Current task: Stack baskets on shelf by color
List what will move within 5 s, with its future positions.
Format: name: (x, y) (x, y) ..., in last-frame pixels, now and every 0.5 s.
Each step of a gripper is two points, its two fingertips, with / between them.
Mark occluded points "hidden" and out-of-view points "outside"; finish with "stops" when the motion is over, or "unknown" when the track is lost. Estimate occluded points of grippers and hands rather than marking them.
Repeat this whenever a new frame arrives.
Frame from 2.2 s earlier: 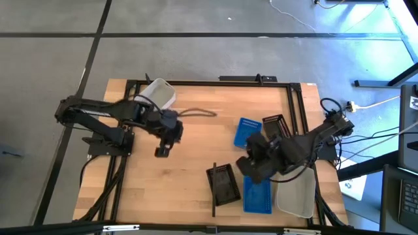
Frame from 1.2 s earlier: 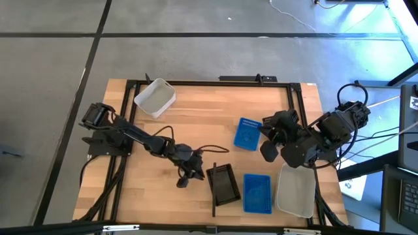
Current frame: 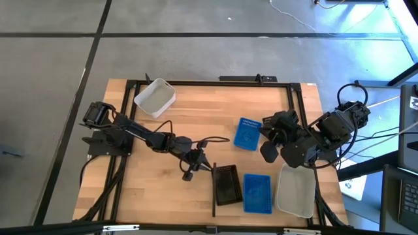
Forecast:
white plastic basket: (155, 98) (155, 98) (155, 98) (155, 98) (155, 98) (155, 98) (155, 98) (156, 99) (172, 107) (190, 124) (200, 135)
robot's left gripper: (211, 169)/(211, 170) (201, 157)/(201, 159) (173, 111)/(174, 112) (166, 104)/(167, 104) (164, 102)/(166, 102) (167, 103)/(169, 103) (165, 103)/(167, 104) (165, 107)/(166, 108) (169, 119)/(169, 119) (176, 134)/(176, 134) (189, 139)/(189, 139)
robot's right gripper: (259, 131)/(259, 131) (259, 128)/(259, 128) (257, 114)/(257, 114) (255, 107)/(255, 107) (253, 102)/(253, 102) (254, 99)/(254, 99) stops

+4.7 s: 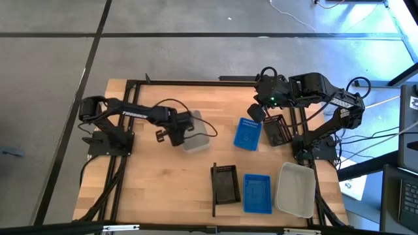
white plastic basket: (195, 132) (204, 136) (204, 132) (201, 135) (199, 135) (199, 135) (199, 135) (199, 135) (199, 135) (199, 136) (206, 133)
robot's left gripper: (180, 136)/(180, 136) (191, 142)/(190, 142) (191, 136)/(190, 137) (189, 138)/(188, 139) (185, 118)/(185, 119) (173, 104)/(173, 106) (169, 103)/(170, 104) stops
robot's right gripper: (254, 98)/(254, 98) (254, 98)/(254, 98) (254, 98)/(254, 98) (254, 98)/(254, 97) (254, 97)/(254, 97) (240, 105)/(241, 104) (220, 116)/(224, 115) (211, 129)/(215, 128) (210, 130)/(214, 129) (209, 132)/(212, 130) (212, 123)/(212, 123)

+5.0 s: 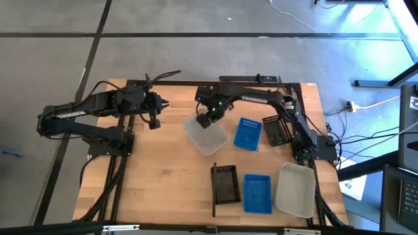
white plastic basket: (206, 133) (225, 115) (240, 109) (258, 122) (275, 141) (291, 160) (301, 174) (302, 180) (300, 182) (293, 179) (287, 175)
white plastic basket: (295, 190) (295, 190) (295, 190) (295, 190) (295, 190) (295, 190) (295, 190) (295, 190) (294, 187) (290, 181) (285, 175)
robot's left gripper: (169, 102)/(170, 104) (169, 102)/(170, 104) (174, 104)/(174, 106) (177, 104)/(177, 106) (178, 98)/(179, 100) (182, 92)/(182, 94) (188, 93)/(188, 95) stops
robot's right gripper: (212, 123)/(212, 123) (234, 104)/(234, 104) (254, 97)/(254, 97) (267, 119)/(267, 119) (294, 135)/(294, 135) (306, 156)/(306, 156) (320, 172)/(320, 172) (319, 176)/(319, 176) (317, 176)/(317, 176) (308, 173)/(308, 173) (302, 171)/(303, 171)

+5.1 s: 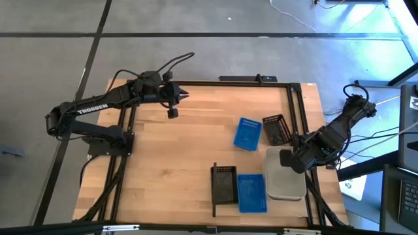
white plastic basket: (285, 174) (284, 174) (284, 174) (284, 174) (281, 172) (281, 172) (282, 172) (282, 175) (283, 178) (285, 184) (285, 185)
white plastic basket: (284, 174) (283, 174) (283, 174) (282, 174) (280, 172) (280, 172) (280, 173) (281, 175) (282, 178) (284, 184) (283, 185)
robot's right gripper: (300, 169)/(300, 169) (298, 169)/(301, 170) (296, 166)/(300, 167) (295, 166)/(299, 166) (293, 160)/(297, 160) (280, 134)/(283, 134) (278, 129)/(282, 129) (273, 141)/(276, 140) (275, 150)/(278, 149) (277, 158)/(280, 157) (278, 156)/(279, 154)

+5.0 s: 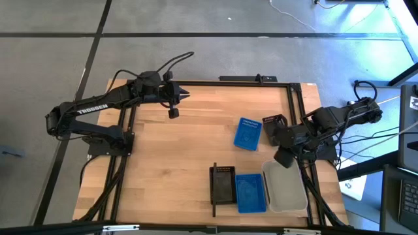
white plastic basket: (285, 185) (285, 185) (285, 185) (286, 186) (283, 186) (277, 186) (274, 184) stops
white plastic basket: (283, 185) (283, 185) (284, 185) (284, 186) (282, 186) (277, 186) (274, 185) stops
blue plastic basket: (251, 193) (251, 193) (251, 193) (251, 193) (249, 193) (246, 193) (240, 193) stops
black plastic basket: (223, 185) (223, 185) (223, 185) (223, 185) (222, 186) (219, 186) (214, 186) stops

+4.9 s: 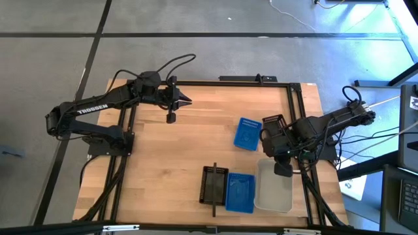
robot's left gripper: (192, 101)/(192, 103) (192, 101)/(192, 103) (192, 101)/(192, 103) (192, 101)/(192, 103) (192, 101)/(192, 103) (191, 103)/(191, 105) (182, 141)/(181, 142) (186, 170)/(185, 171) (195, 180)/(195, 181) (202, 180)/(201, 181) (208, 182)/(207, 183)
robot's right gripper: (276, 162)/(276, 160) (277, 163)/(277, 163) (273, 155)/(273, 155) (273, 156)/(274, 154) (275, 162)/(275, 160) (279, 161)/(279, 159) (279, 161)/(279, 158) (278, 160)/(279, 158) (279, 160)/(279, 158) (284, 161)/(284, 159) (286, 163)/(286, 161)

